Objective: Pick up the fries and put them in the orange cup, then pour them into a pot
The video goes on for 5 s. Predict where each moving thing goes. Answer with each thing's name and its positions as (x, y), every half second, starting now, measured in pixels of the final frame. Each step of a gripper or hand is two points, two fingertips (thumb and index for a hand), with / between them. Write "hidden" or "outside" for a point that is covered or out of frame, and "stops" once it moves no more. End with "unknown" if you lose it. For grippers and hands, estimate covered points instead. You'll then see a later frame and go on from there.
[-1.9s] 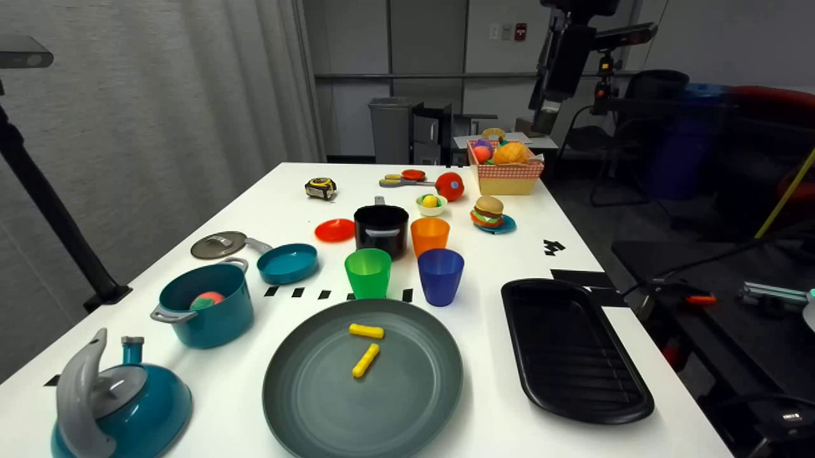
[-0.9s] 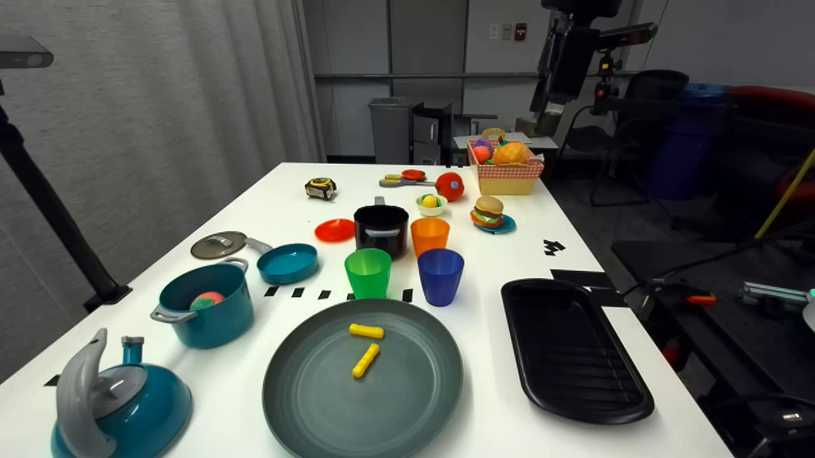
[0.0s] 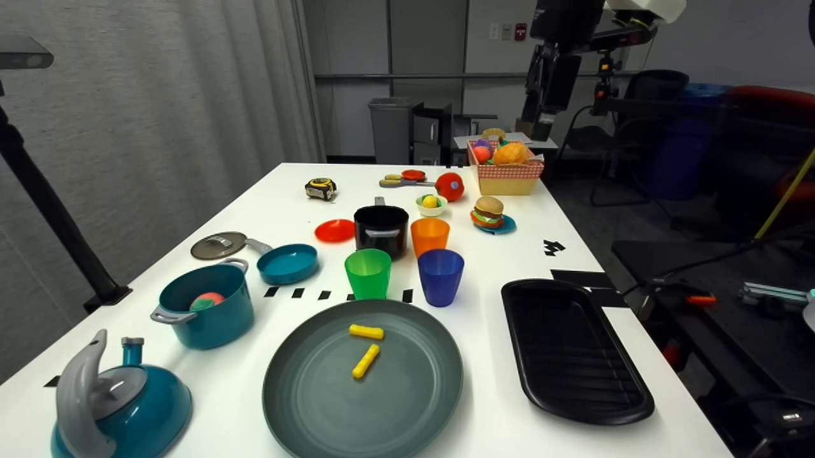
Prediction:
gripper: (528, 121)/(538, 139) (527, 122)/(538, 140) (510, 152)/(524, 177) (464, 250)/(481, 298) (462, 253)/(479, 301) (447, 255)/(459, 301) (411, 273)/(412, 320) (384, 302)/(380, 353) (371, 315)/(366, 366) (363, 313)/(357, 363) (354, 310)/(346, 360)

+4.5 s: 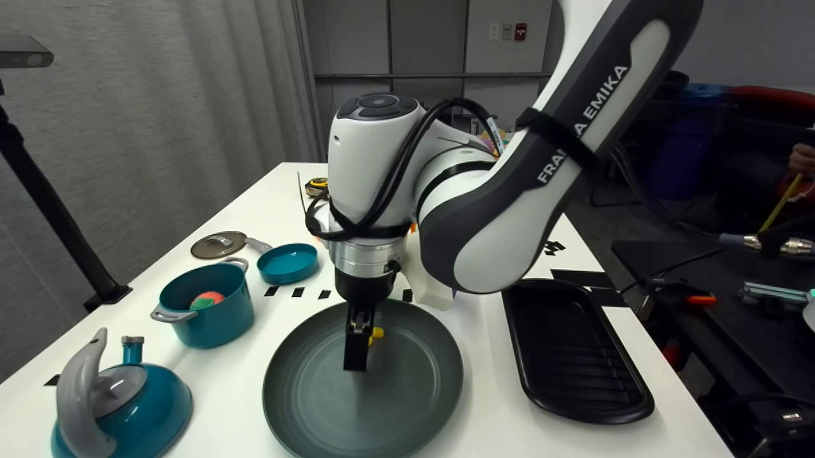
yellow toy fry: (360, 350) (358, 347) (358, 346) (358, 346) (360, 341) (359, 336) (355, 332) (337, 297) (339, 261) (363, 233) (387, 215)
yellow toy fry: (367, 331) (367, 331) (367, 331) (367, 331) (369, 328) (371, 328) (368, 324) (351, 291) (354, 257) (377, 230) (400, 212)
human hand: (811, 130)/(795, 149) outside outside (812, 127)/(797, 148) (808, 125)/(791, 148) (808, 120)/(793, 130) outside outside outside outside outside
gripper: (364, 313)/(357, 363) (355, 311)/(347, 361) (352, 307)/(343, 357) (360, 312)/(351, 361) (358, 323)/(351, 359) (354, 328)/(351, 342) (353, 327)/(349, 341) (329, 295)/(325, 308) (328, 248)/(322, 260) (359, 227)/(354, 237) (384, 210)/(379, 220)

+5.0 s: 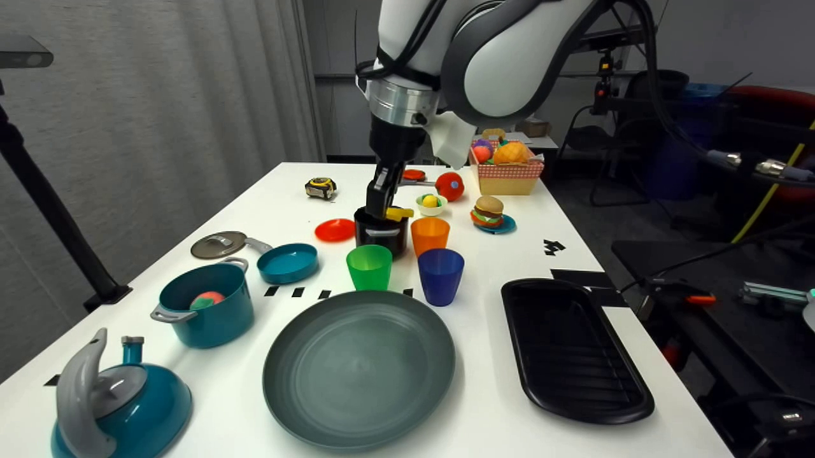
yellow toy fry: (387, 215) (405, 205) (418, 204) (424, 212) hidden hidden hidden hidden hidden hidden hidden
yellow toy fry: (400, 212) (417, 204) (429, 204) (434, 212) hidden hidden hidden hidden hidden hidden hidden
gripper: (384, 210)/(379, 220) (403, 203)/(398, 211) (416, 202)/(411, 210) (421, 211)/(416, 219) (423, 215)/(418, 223) (424, 211)/(415, 227) (427, 202)/(412, 229) (425, 207)/(410, 235) (424, 205)/(409, 233) (442, 209)/(428, 238) (453, 207)/(436, 234)

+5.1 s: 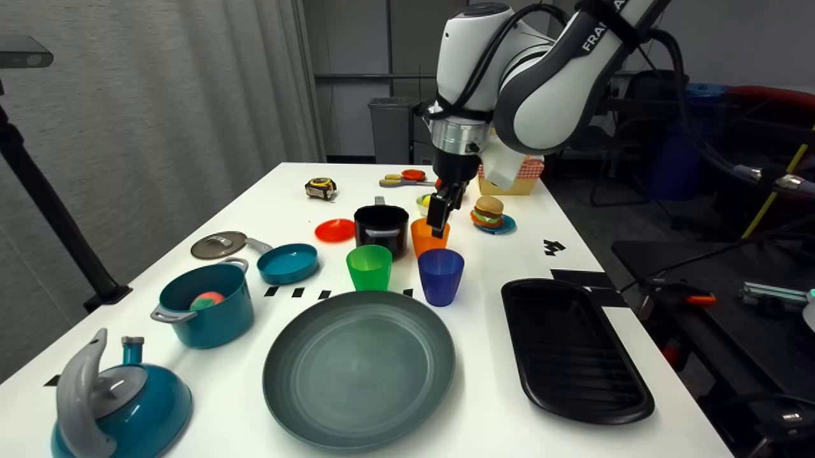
orange cup: (429, 238) (429, 238) (429, 239) (428, 240) (426, 240) (417, 229) (408, 214) (401, 202) (394, 206) (384, 206) (375, 196)
human hand: outside outside outside outside outside outside outside outside (797, 51)/(776, 60) (777, 54)/(751, 66) (777, 48)/(752, 56)
gripper: (454, 208)/(438, 235) (457, 216)/(441, 242) (454, 224)/(439, 251) (440, 223)/(426, 253) (436, 226)/(423, 250) (434, 223)/(420, 246) (419, 197)/(403, 218) (416, 187)/(397, 207) (410, 192)/(386, 206) (402, 193)/(374, 202) (396, 191)/(365, 194)

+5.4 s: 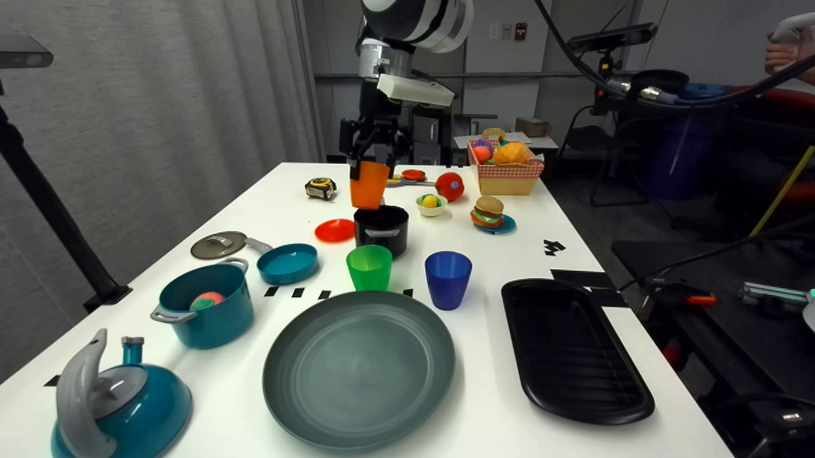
yellow toy fry: hidden hidden hidden hidden hidden hidden hidden hidden (328, 136) (337, 123) (328, 104)
yellow toy fry: hidden hidden hidden hidden hidden hidden hidden hidden (331, 134) (339, 122) (331, 102)
orange cup: (369, 184) (356, 171) (349, 165) (369, 151) (372, 161) (364, 162) (347, 153) (334, 143) (324, 132) (332, 118) (323, 94)
human hand: (791, 38)/(769, 39) outside outside outside outside (790, 81)/(766, 97) (786, 82)/(761, 97) (797, 86)/(773, 99) (805, 92)/(787, 104) outside outside
gripper: (388, 179)/(358, 180) (365, 156)/(336, 160) (365, 154)/(341, 166) (385, 143)/(363, 157) (390, 162)/(367, 180) (381, 155)/(356, 170) (363, 149)/(339, 166) (351, 136)/(326, 154) (341, 127)/(315, 147) (351, 115)/(322, 133) (344, 90)/(313, 110)

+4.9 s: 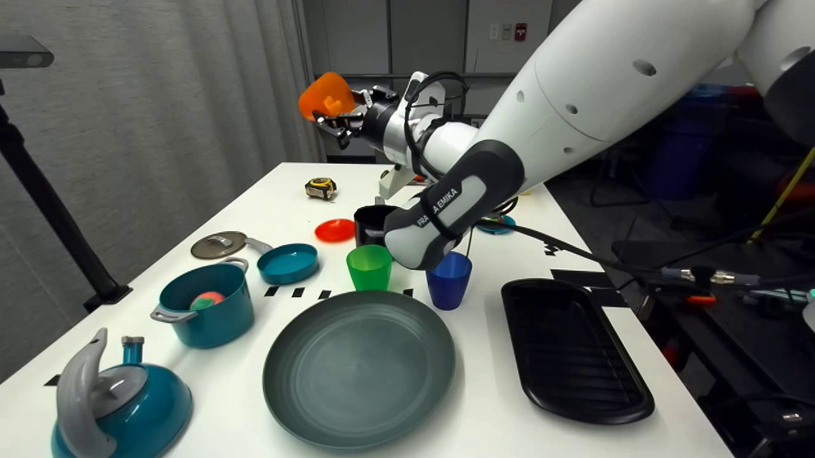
yellow toy fry: (331, 107) (320, 94) (309, 80) (320, 80) (330, 79) (327, 67) (319, 44) (317, 38) (322, 37) (326, 36) (329, 36)
yellow toy fry: (334, 106) (323, 93) (312, 79) (322, 79) (332, 79) (330, 67) (322, 44) (320, 38) (325, 37) (329, 36) (332, 36)
orange cup: (326, 98) (315, 83) (304, 69) (315, 67) (326, 65) (324, 52) (315, 27) (313, 21) (317, 21) stops
gripper: (346, 95)/(316, 115) (336, 81)/(304, 101) (326, 66)/(294, 87) (328, 48)/(295, 68) (348, 66)/(313, 78) (348, 57)/(313, 67) (334, 25)/(297, 36) (342, 21)/(303, 28) (352, 16)/(312, 18) (348, 20)/(308, 23) (346, 25)/(306, 30)

